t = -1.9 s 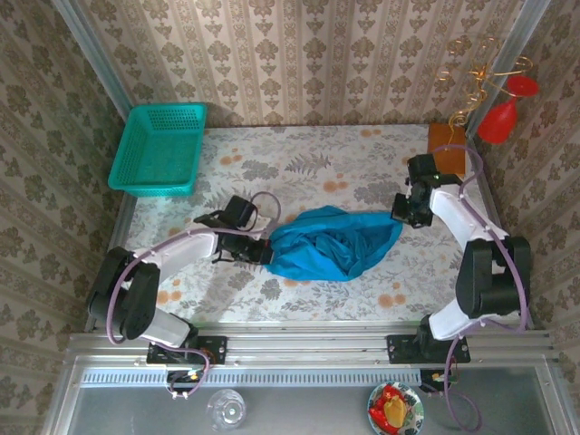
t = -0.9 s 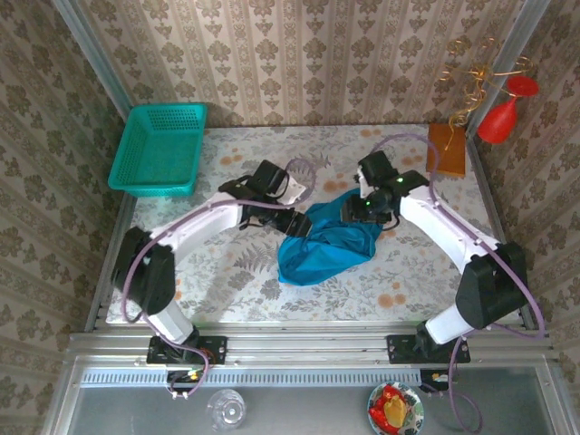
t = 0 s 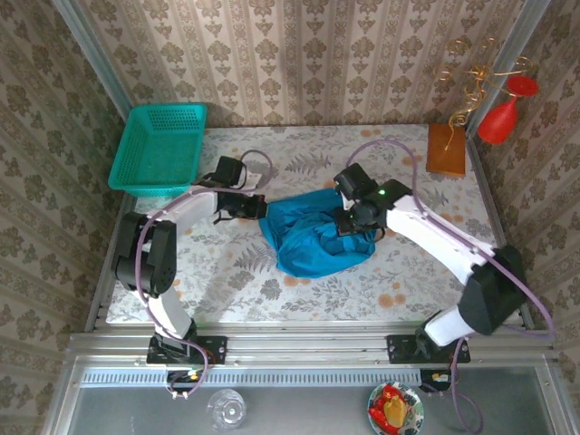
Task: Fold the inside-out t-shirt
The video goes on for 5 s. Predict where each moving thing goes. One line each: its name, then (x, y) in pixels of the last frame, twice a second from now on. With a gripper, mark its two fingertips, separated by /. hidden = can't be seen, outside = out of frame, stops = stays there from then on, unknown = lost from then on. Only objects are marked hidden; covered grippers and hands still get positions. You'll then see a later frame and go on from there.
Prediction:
teal blue t-shirt: (319, 232) (319, 241) (320, 245) (319, 246) (319, 230) (322, 222) (327, 247) (326, 243) (322, 233) (319, 228) (317, 229)
robot's left gripper: (266, 213)/(267, 213) (232, 231)/(238, 230) (283, 215)/(299, 221) (334, 234)/(344, 244) (299, 207)/(300, 207) (255, 193)/(255, 193) (255, 246)/(266, 248) (299, 237)/(314, 244) (296, 250)/(296, 250) (255, 217)/(255, 217) (241, 249)/(252, 251)
robot's right gripper: (344, 227)/(345, 227) (399, 230)/(400, 230) (381, 249)/(382, 249) (378, 248)/(379, 249) (398, 229)/(399, 229) (412, 199)/(413, 199) (384, 234)/(397, 236) (343, 238)/(360, 236) (349, 224)/(350, 224) (384, 180)/(385, 180) (352, 209)/(363, 209)

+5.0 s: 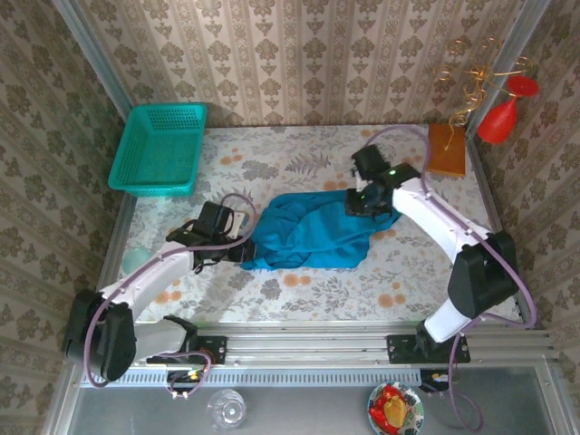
teal blue t-shirt: (317, 229) (317, 229) (326, 225) (335, 222) (361, 225) (361, 225) (361, 225) (361, 223) (358, 214) (349, 203) (339, 191)
robot's left gripper: (240, 248)/(252, 250) (226, 235)/(238, 235) (217, 233)/(230, 231) (221, 226)/(233, 224) (259, 218)/(271, 219) (281, 203)/(290, 205) (287, 212)/(293, 214) (289, 215)/(289, 216) (246, 155)/(246, 154) (167, 96)/(167, 96) (139, 89)/(139, 89)
robot's right gripper: (351, 210)/(362, 210) (270, 255)/(283, 252) (254, 258)/(257, 258) (305, 205)/(306, 205) (443, 219)/(444, 219) (444, 217)/(445, 217) (445, 217)/(446, 217) (444, 217)/(445, 217) (453, 184)/(454, 185) (494, 92)/(494, 93) (510, 90)/(510, 90)

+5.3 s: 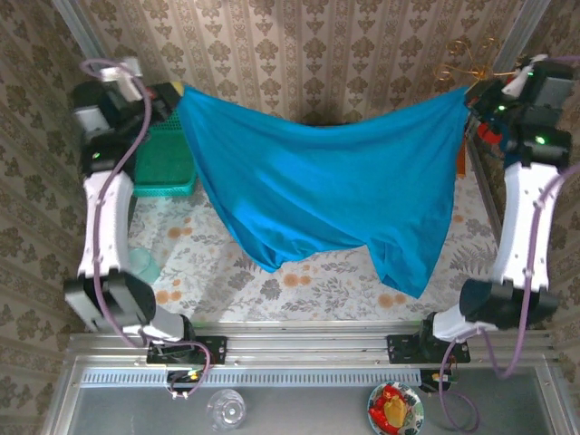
teal blue t-shirt: (333, 184) (333, 191) (332, 198) (331, 205) (331, 205) (331, 205) (331, 203) (331, 206) (330, 212) (330, 219) (331, 228)
robot's left gripper: (180, 86)/(180, 86) (224, 130)/(234, 128) (245, 224)/(257, 222) (256, 243)/(267, 240) (259, 240)/(268, 237) (258, 240)/(259, 240) (251, 225)/(252, 225) (224, 206)/(224, 206) (185, 173)/(186, 173) (235, 184)/(235, 184) (229, 175)/(229, 175)
robot's right gripper: (472, 90)/(473, 91) (421, 131)/(431, 140) (371, 201)/(383, 205) (367, 226)/(379, 229) (373, 242)/(385, 246) (379, 257)/(393, 263) (388, 281)/(399, 288) (409, 232)/(409, 233) (473, 178)/(474, 178) (458, 198)/(459, 198) (461, 197)/(461, 197)

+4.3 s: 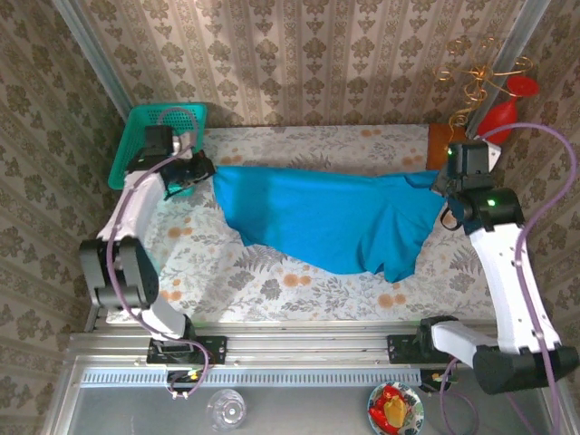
teal blue t-shirt: (330, 216) (331, 225) (332, 234) (331, 239) stops
robot's left gripper: (214, 170)/(214, 170) (235, 181)/(236, 181) (227, 210)/(227, 209) (229, 274)/(239, 270) (234, 269)/(244, 266) (243, 254)/(252, 252) (245, 254)/(256, 251) (242, 251)/(254, 248) (246, 248)/(255, 246) (246, 249)/(258, 246) (256, 242)/(261, 241)
robot's right gripper: (458, 178)/(459, 178) (462, 199)/(463, 200) (468, 207)/(469, 208) (462, 238)/(463, 238) stops

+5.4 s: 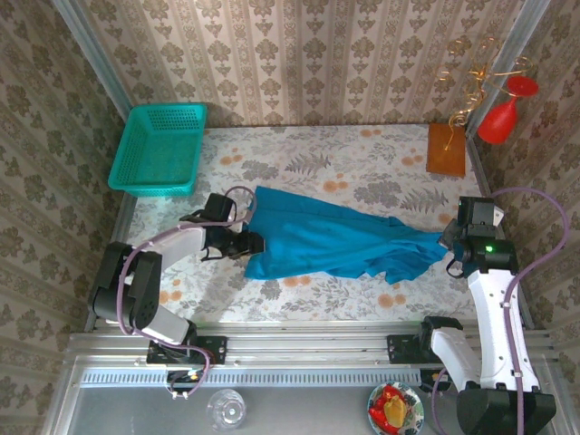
teal blue t-shirt: (332, 240) (332, 240) (332, 240) (331, 233) (328, 197) (325, 162) (299, 152) (353, 150) (353, 194) (326, 182) (323, 80)
robot's left gripper: (254, 252)/(263, 249) (246, 255)/(260, 251) (257, 252)/(264, 250) (259, 253)/(264, 252) (234, 201)/(235, 201) (199, 136)/(200, 135) (144, 72)/(145, 72) (161, 83)/(161, 83) (141, 84)/(141, 84) (192, 88)/(193, 87) (179, 22)/(179, 22)
robot's right gripper: (462, 238)/(463, 238) (462, 238)/(463, 238) (462, 238)/(463, 238) (462, 238)/(463, 238) (464, 217)/(464, 217) (543, 101)/(543, 102) (516, 101)/(517, 102) (578, 108)/(578, 109) outside (501, 71)/(502, 71) (510, 0)/(511, 1)

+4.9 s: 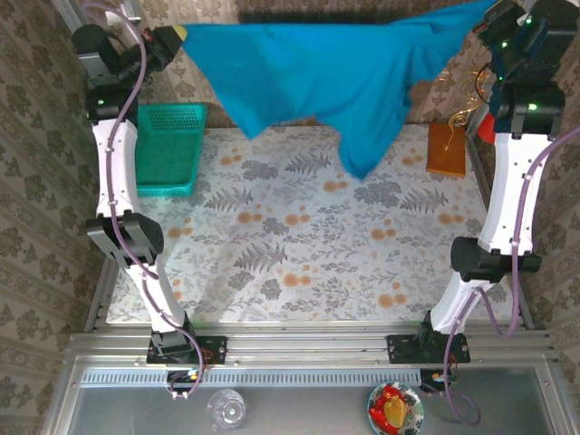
teal blue t-shirt: (324, 74) (317, 101) (326, 180) (326, 189) (325, 196) stops
robot's left gripper: (184, 31)/(184, 31) (204, 118)/(205, 117) (228, 222)/(228, 221) (217, 245)/(222, 241) (228, 236)/(232, 234) (242, 247)/(243, 246) (237, 249)/(238, 249) stops
robot's right gripper: (503, 6)/(504, 7) (459, 116)/(459, 116) (426, 225)/(426, 225) (427, 248)/(434, 255) (387, 248)/(397, 252) (365, 257)/(380, 260) (383, 256)/(394, 258) (377, 256)/(384, 256) (373, 260)/(384, 262) (374, 260)/(385, 262) (354, 268)/(369, 270)

